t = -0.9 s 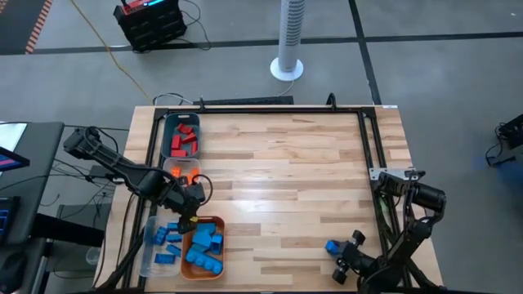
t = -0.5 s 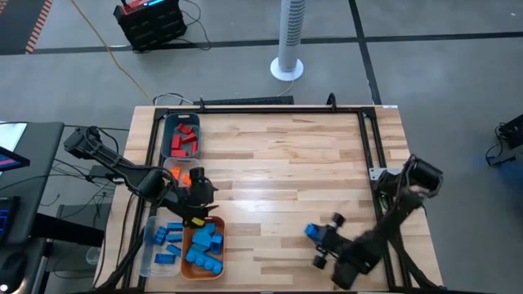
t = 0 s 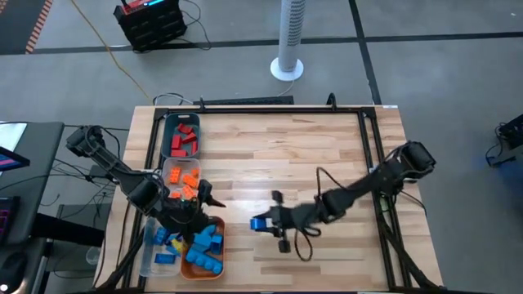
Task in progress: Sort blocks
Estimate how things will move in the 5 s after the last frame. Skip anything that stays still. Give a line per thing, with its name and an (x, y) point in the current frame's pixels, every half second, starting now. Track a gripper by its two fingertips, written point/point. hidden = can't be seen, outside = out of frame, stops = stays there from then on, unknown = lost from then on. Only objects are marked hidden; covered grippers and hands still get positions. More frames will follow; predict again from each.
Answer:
small blue block: (258, 223) (249, 210) (249, 209) (249, 207) (231, 213) (208, 222) (190, 230) (175, 236) stops
robot's left gripper: (225, 206)/(221, 220) (239, 204)/(235, 214) (250, 206)/(246, 213) (250, 210)/(249, 212) (238, 203)/(237, 205) (179, 233)/(179, 237) (167, 229)/(167, 234) (190, 218)/(189, 232) (195, 188)/(194, 198) (193, 182)/(192, 189) (185, 207)/(184, 209)
robot's right gripper: (257, 229)/(256, 221) (247, 215)/(245, 207) (245, 214)/(244, 206) (244, 213)/(242, 202) (249, 211)/(247, 198) (267, 205)/(269, 192) (270, 204)/(272, 192) (278, 195)/(279, 183) (305, 176)/(306, 167) (322, 169)/(323, 160) (331, 175)/(331, 166)

